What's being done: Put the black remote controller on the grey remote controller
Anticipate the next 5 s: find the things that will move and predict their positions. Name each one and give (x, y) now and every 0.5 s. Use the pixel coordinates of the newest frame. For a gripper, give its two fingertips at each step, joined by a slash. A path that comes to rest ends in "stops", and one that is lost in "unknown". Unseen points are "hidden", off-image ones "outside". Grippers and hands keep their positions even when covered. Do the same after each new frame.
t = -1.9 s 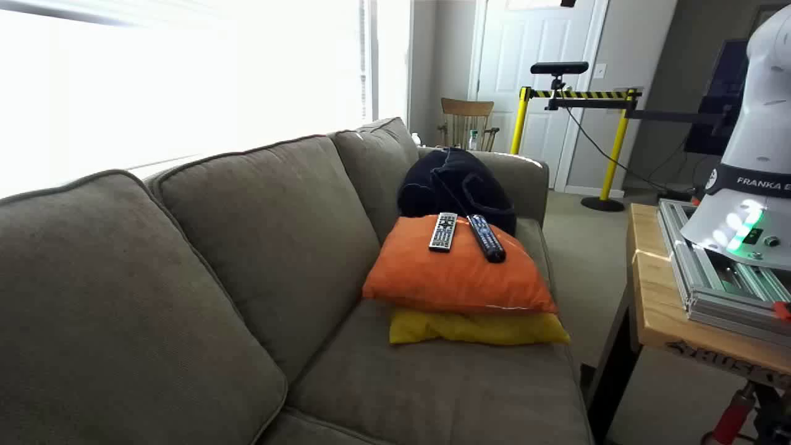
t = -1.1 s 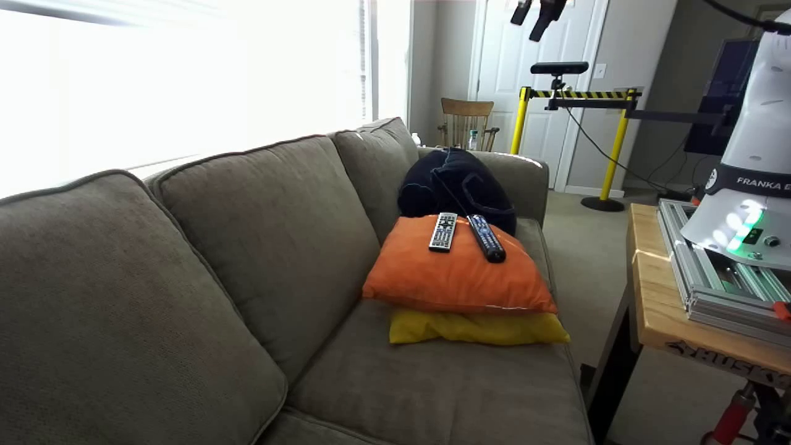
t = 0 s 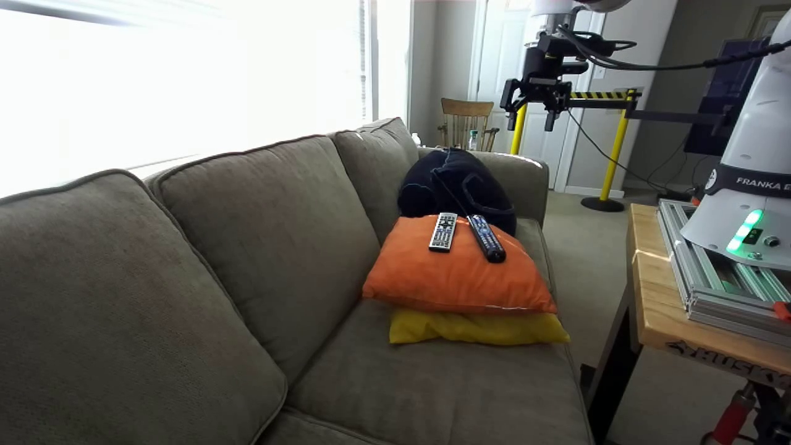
black remote controller: (487, 237) (487, 237) (487, 237) (487, 237) (487, 237) (487, 237) (487, 237) (487, 237) (486, 239) (490, 233) (490, 215)
gripper: (546, 130)/(512, 130) (546, 140)/(512, 140) (539, 170)/(507, 171) (521, 186)/(493, 184) (523, 202)/(496, 203) (520, 205)/(493, 206) (509, 219)/(483, 221) (498, 231)/(473, 233) (487, 234)/(465, 236) (486, 236)/(470, 237) (492, 212)/(477, 215)

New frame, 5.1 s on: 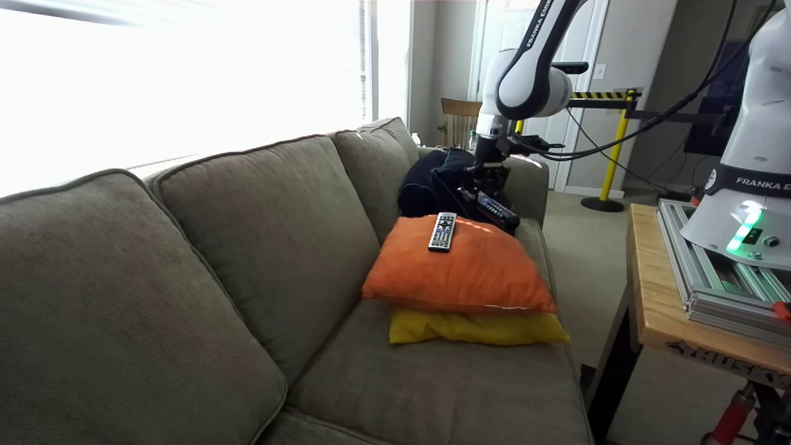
black remote controller: (489, 208) (471, 199) (466, 200) (461, 200) (454, 207) (451, 216) (449, 217) (447, 220) stops
gripper: (487, 205)/(473, 207) (465, 199)/(454, 201) (460, 202)/(452, 206) (457, 201)/(450, 205) (447, 204)/(443, 209) (446, 216)/(445, 222) (443, 217)/(443, 224) (441, 218)/(442, 225) (439, 211)/(440, 222) (440, 195)/(438, 205) (456, 158)/(454, 163)

